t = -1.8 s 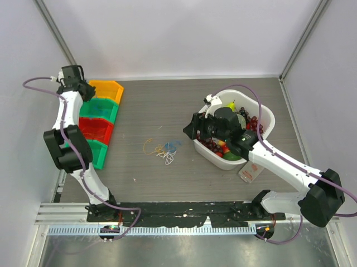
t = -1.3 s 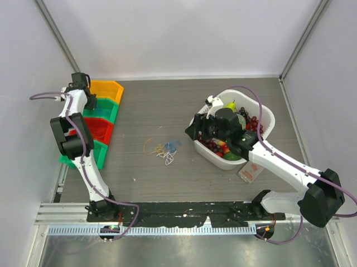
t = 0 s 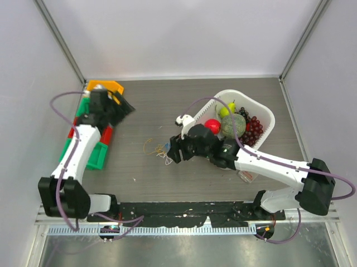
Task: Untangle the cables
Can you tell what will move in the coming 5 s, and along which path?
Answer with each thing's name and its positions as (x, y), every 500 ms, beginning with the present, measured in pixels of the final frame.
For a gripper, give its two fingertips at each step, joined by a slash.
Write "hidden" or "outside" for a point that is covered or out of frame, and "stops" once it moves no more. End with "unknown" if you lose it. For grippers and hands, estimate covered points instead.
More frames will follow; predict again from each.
yellow cable: (154, 147) hidden hidden (161, 150) (158, 145) (154, 144) (133, 126) (120, 116) (115, 112) (114, 109) (114, 101)
blue cable: (172, 147) hidden hidden (170, 147) (161, 147) (159, 157) (157, 153) (150, 150) (146, 150) (144, 151) (143, 139)
white cable: (167, 156) (167, 156) (167, 156) (166, 155) (159, 156) (160, 158) (157, 150) (155, 154) (151, 156) (144, 152) (140, 139)
robot's left gripper: (122, 119)/(133, 109) (142, 152)/(152, 152) (144, 148)/(155, 154) (149, 151)/(149, 151) (151, 148)/(151, 148) (153, 149)/(153, 149) (136, 120)/(136, 120) (95, 91)/(95, 91) (102, 90)/(102, 90) (105, 89)/(105, 89) (108, 84)/(108, 84)
robot's right gripper: (169, 153)/(179, 146) (165, 160)/(174, 154) (168, 155)/(177, 149) (171, 152)/(180, 147) (167, 147)/(177, 142) (156, 147)/(165, 143) (158, 154)/(167, 152) (163, 155)/(172, 151) (150, 156)/(158, 147) (144, 156)/(150, 144) (142, 141)/(146, 136)

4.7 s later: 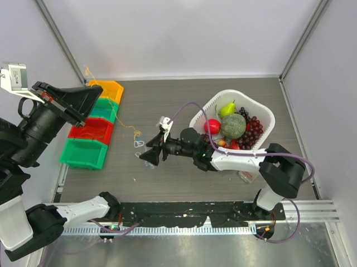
yellow cable: (113, 108) (112, 97) (93, 90) (104, 92) (119, 101) (122, 99) (122, 98) (123, 97) (128, 83) (133, 91) (141, 93)
blue cable: (144, 152) (142, 131) (137, 126) (136, 136) (142, 149) (146, 144) (146, 142) (149, 142) (158, 146) (148, 150) (141, 154)
white cable: (141, 150) (141, 134) (151, 137) (152, 154) (152, 175) (159, 173) (161, 169) (162, 169) stops
robot's left gripper: (105, 85)/(105, 85) (105, 77)/(105, 77) (65, 53)/(65, 53) (88, 54)/(88, 54) (113, 61)/(113, 61) (113, 62)/(113, 62) (115, 61)/(115, 61) (115, 57)/(115, 57) (111, 57)/(111, 57) (121, 67)/(121, 67) (129, 74)/(129, 74)
robot's right gripper: (140, 155)/(146, 144) (143, 132)/(143, 132) (155, 136)/(155, 136) (148, 143)/(156, 136) (143, 150)/(148, 140) (143, 148)/(146, 137) (138, 141)/(143, 130) (139, 140)/(139, 140) (157, 148)/(159, 147) (153, 133)/(160, 128) (162, 130)/(167, 126)

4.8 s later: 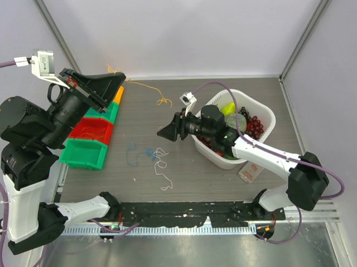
yellow cable: (142, 87) (139, 102) (142, 99) (145, 98) (142, 100) (144, 100) (144, 100) (142, 100) (139, 101) (136, 100) (134, 99)
robot's left gripper: (127, 72)/(128, 72) (130, 75)/(130, 75) (133, 78)/(133, 78) (134, 79)/(134, 79) (135, 80)/(135, 80) (136, 80)/(136, 80) (136, 80)/(136, 80) (133, 78)/(133, 78) (122, 79)/(123, 79) (119, 78)/(119, 78) (110, 80)/(110, 80)
robot's right gripper: (158, 132)/(164, 129) (164, 129)/(169, 126) (164, 128)/(169, 125) (161, 127)/(165, 125) (162, 125)/(166, 122) (162, 124)/(166, 122) (163, 123)/(164, 122) (164, 121)/(164, 121) (170, 125)/(170, 125) (171, 123)/(171, 123) (174, 123)/(174, 123)

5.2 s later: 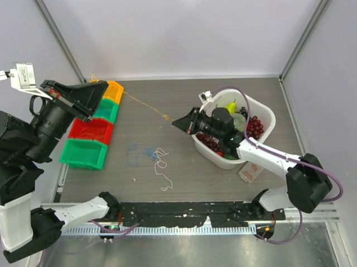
yellow cable: (133, 98) (139, 109) (143, 120) (151, 142) (159, 157) (158, 158) (159, 162) (160, 163) (159, 163) (157, 159) (152, 155)
robot's left gripper: (110, 80)/(110, 80) (124, 98)/(124, 98) (130, 120)/(131, 120) (135, 128)/(147, 131) (157, 135)/(162, 136) (161, 136)/(163, 136) (158, 139)/(162, 139) (161, 142)/(162, 142) (162, 144)/(163, 144) (158, 141)/(158, 141) (147, 132)/(147, 132)
robot's right gripper: (174, 122)/(174, 122) (170, 128)/(170, 128) (171, 129)/(171, 129) (174, 132)/(174, 132) (174, 134)/(174, 134) (170, 136)/(170, 136) (169, 138)/(169, 138) (169, 139)/(169, 139) (169, 139)/(169, 139) (169, 129)/(173, 126) (158, 137)/(163, 136)

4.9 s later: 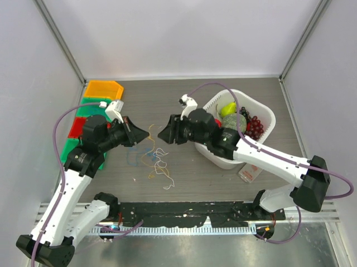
yellow cable: (153, 155) (151, 154) (151, 154) (146, 152) (138, 154) (135, 155) (135, 155) (135, 155) (138, 158) (142, 151) (151, 160)
robot's left gripper: (148, 133)/(148, 133) (147, 132)/(147, 132) (148, 132)/(148, 132) (148, 131)/(148, 131) (149, 132)/(149, 132) (141, 136)/(150, 133) (138, 143)/(147, 139) (142, 142)/(146, 141) (147, 145)/(148, 145) (148, 132)/(148, 132) (154, 140)/(154, 140)
robot's right gripper: (160, 134)/(167, 133) (153, 132)/(156, 132) (149, 136)/(151, 135) (148, 135)/(149, 134) (160, 127)/(160, 127) (162, 138)/(165, 137) (155, 141)/(159, 141) (156, 140)/(161, 140) (157, 139)/(161, 138) (157, 136)/(163, 134) (153, 132)/(157, 130)

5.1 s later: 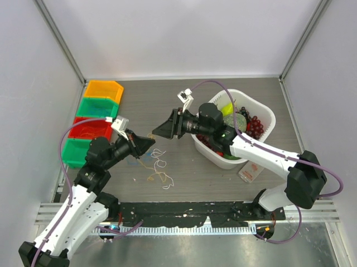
yellow cable: (152, 161) (156, 162) (159, 159) (164, 156) (159, 158) (158, 161) (163, 164) (163, 159) (168, 166) (171, 168) (171, 167)
robot's left gripper: (154, 140)/(154, 140) (154, 142)/(155, 142) (150, 143)/(157, 147) (155, 145)/(158, 147) (159, 145)/(159, 145) (159, 147)/(159, 147) (159, 147)/(159, 147) (161, 147)/(161, 147) (167, 152)/(167, 152) stops
robot's right gripper: (153, 132)/(157, 130) (151, 133)/(151, 133) (156, 129)/(156, 129) (156, 128)/(156, 128) (157, 130)/(157, 130) (154, 139)/(154, 139) (158, 142)/(161, 140) (167, 148)/(171, 143) (171, 159)/(171, 148) (169, 158)/(169, 148) (167, 159)/(167, 152)

